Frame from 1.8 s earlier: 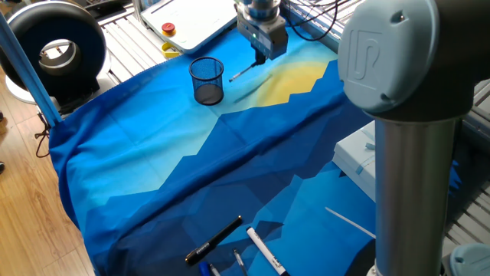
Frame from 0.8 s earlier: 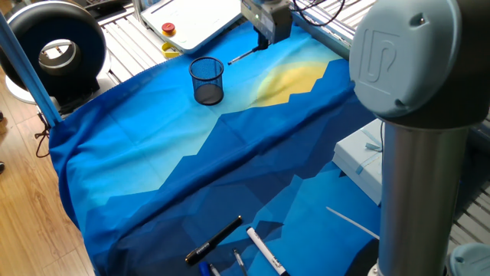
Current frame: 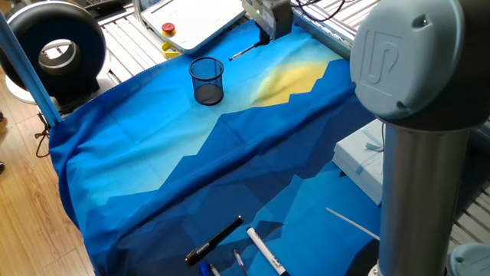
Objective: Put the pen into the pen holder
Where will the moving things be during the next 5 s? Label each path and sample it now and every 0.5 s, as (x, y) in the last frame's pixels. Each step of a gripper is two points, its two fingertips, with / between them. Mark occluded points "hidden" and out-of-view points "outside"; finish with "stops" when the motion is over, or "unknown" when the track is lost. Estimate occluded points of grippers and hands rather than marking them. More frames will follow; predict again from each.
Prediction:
slim silver and black pen: (247, 51) (245, 52) (243, 54) (240, 53) (236, 52) (232, 49) (227, 45) (232, 40) (230, 37) (228, 39) (226, 41)
gripper: (263, 43)/(262, 41) (261, 44)/(259, 43) (260, 46)/(258, 45) (256, 48)/(254, 46) (252, 47)/(250, 46) (252, 46)/(251, 44) (245, 40)/(244, 38) (249, 30)/(248, 29) (248, 25)/(246, 23) (244, 24)/(243, 23) (242, 28)/(241, 26)

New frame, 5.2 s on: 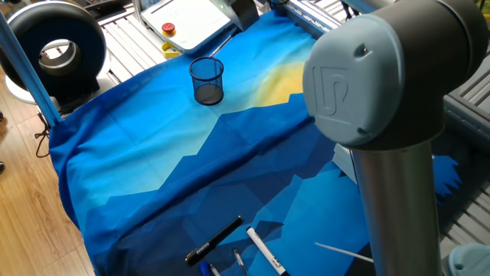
slim silver and black pen: (226, 42) (227, 47) (226, 52) (226, 54) stops
gripper: (241, 30)/(240, 29) (244, 33)/(242, 32) (242, 37)/(240, 35) (243, 38)/(242, 36) (244, 35)/(243, 34) (243, 37)/(241, 35) (243, 37)/(241, 36) (242, 38)/(241, 37) (243, 37)/(241, 36) (243, 38)/(241, 37) (240, 42)/(238, 41)

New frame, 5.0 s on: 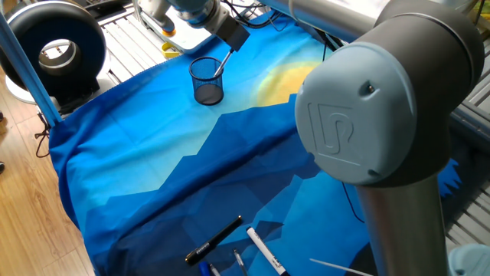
slim silver and black pen: (227, 58) (227, 58) (225, 60) (222, 62) (216, 70) (214, 72) (212, 73) (211, 76) stops
gripper: (239, 43)/(238, 41) (241, 42)/(240, 41) (239, 44)/(237, 43) (236, 46)/(235, 44) (233, 50)/(232, 48) (229, 52)/(228, 50) (232, 57)/(222, 47) (234, 54)/(224, 45) (237, 54)/(233, 48) (244, 67)/(245, 64) (236, 72)/(238, 70)

